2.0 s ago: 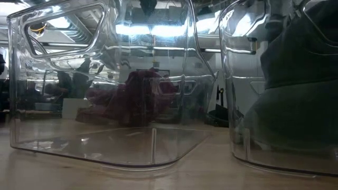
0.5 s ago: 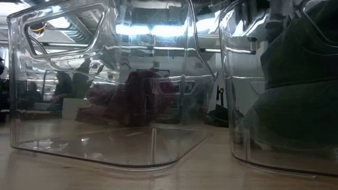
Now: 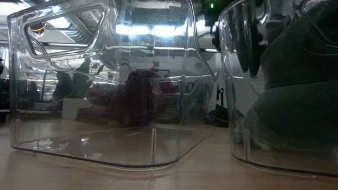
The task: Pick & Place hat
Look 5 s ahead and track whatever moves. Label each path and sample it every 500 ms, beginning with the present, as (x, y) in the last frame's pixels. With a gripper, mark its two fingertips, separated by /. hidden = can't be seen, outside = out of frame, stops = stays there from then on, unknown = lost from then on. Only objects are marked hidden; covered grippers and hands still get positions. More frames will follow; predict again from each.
dark green bucket hat: (235, 113) (235, 113) (235, 113) (235, 113) (235, 113) (234, 113) (233, 113) (233, 113) (233, 113) (232, 113) (231, 106)
left gripper: outside outside outside outside outside outside (94, 24)/(94, 37) (86, 28)/(92, 40) (71, 24)/(86, 36) stops
right gripper: (245, 72)/(253, 76) (240, 100)/(248, 103) (236, 108)/(245, 110) (230, 115)/(240, 116) (230, 115)/(240, 117) (227, 116)/(237, 117) (225, 116)/(234, 117) (225, 116)/(233, 117) (226, 116)/(232, 117) (227, 116)/(231, 117) (228, 99)/(232, 100)

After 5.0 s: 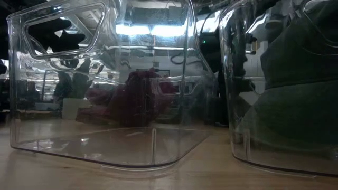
dark green bucket hat: (231, 106) (232, 88) (227, 57) (222, 33) (218, 19) (219, 12) (220, 8) (222, 4) (286, 31) (297, 49) (298, 68)
right gripper: (228, 99)/(232, 100) (232, 66)/(237, 67) (229, 30)/(233, 31) outside outside outside outside outside outside (298, 8)/(305, 8) (301, 20)/(308, 20)

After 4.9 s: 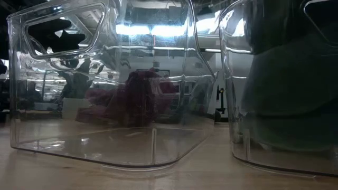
dark green bucket hat: (298, 66) (298, 78) (301, 82) (302, 82) (302, 83) (302, 83) (303, 83) (307, 82) (310, 84) stops
right gripper: (301, 18)/(308, 18) (301, 30)/(309, 30) (299, 34)/(311, 34) (297, 31)/(313, 31) (296, 29)/(312, 29) (296, 31)/(312, 31) (298, 33)/(313, 33) (300, 37)/(315, 36) (295, 35)/(311, 33) (275, 21)/(291, 23) (256, 29)/(265, 28)

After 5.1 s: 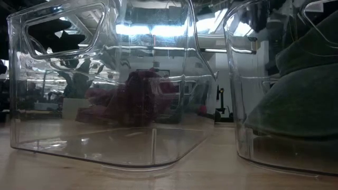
dark green bucket hat: (182, 107) (182, 107) (182, 107) (182, 107) (182, 107) (182, 107) (192, 107) (202, 106) (208, 103) (215, 100) (218, 102)
right gripper: (253, 31)/(261, 29) (217, 56)/(226, 51) (205, 78)/(213, 77) (199, 90)/(209, 91) (195, 99)/(206, 101) (187, 100)/(197, 103) (190, 96)/(197, 99) (198, 93)/(204, 95) (208, 90)/(214, 92) (218, 88)/(224, 90) (224, 89)/(233, 91)

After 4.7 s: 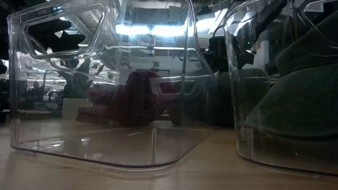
dark green bucket hat: (218, 99) (219, 104) (218, 109) (214, 115) (214, 115) (214, 115) (214, 115) (214, 115) (214, 115) (211, 114) (209, 110)
right gripper: (222, 87)/(228, 89) (225, 91)/(236, 92) (228, 94)/(242, 96) (226, 93)/(240, 95) (216, 83)/(230, 86) (205, 90)/(219, 93) (194, 97)/(208, 100) (185, 104)/(199, 107) (187, 108)/(198, 110) (190, 106)/(197, 108) (196, 97)/(200, 98)

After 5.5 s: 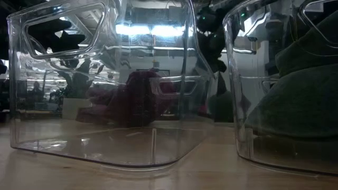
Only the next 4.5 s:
dark green bucket hat: (212, 101) (218, 74) (222, 88) (226, 102) (228, 109) (228, 112) stops
right gripper: (204, 79)/(209, 80) (217, 47)/(222, 49) (224, 70)/(230, 71) (231, 92)/(238, 93) (236, 102)/(247, 104) (233, 102)/(248, 104) (230, 96)/(244, 98) (242, 99)/(253, 100) (251, 102)/(260, 103) (255, 108)/(262, 108)

